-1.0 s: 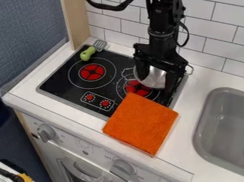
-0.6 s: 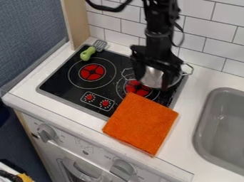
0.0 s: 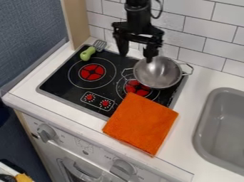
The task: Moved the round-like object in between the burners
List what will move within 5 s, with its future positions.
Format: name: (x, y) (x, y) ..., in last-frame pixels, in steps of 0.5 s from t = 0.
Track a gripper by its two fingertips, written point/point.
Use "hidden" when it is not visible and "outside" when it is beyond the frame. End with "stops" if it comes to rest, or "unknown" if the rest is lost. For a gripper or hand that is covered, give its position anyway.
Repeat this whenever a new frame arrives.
toy sushi roll: (151, 50) (151, 50) (151, 50) (151, 50) (153, 51) (152, 51) (152, 50) (150, 51) (152, 53) (152, 49) (136, 37)
black robot gripper: (123, 56)/(149, 63) (115, 54)/(140, 61) (115, 45)/(138, 50) (141, 44)/(163, 50) (152, 48)/(173, 54) (150, 48)/(171, 54) (145, 44)/(167, 51) (142, 48)/(163, 55) (142, 59)/(162, 63) (143, 56)/(159, 59) (128, 45)/(144, 49)

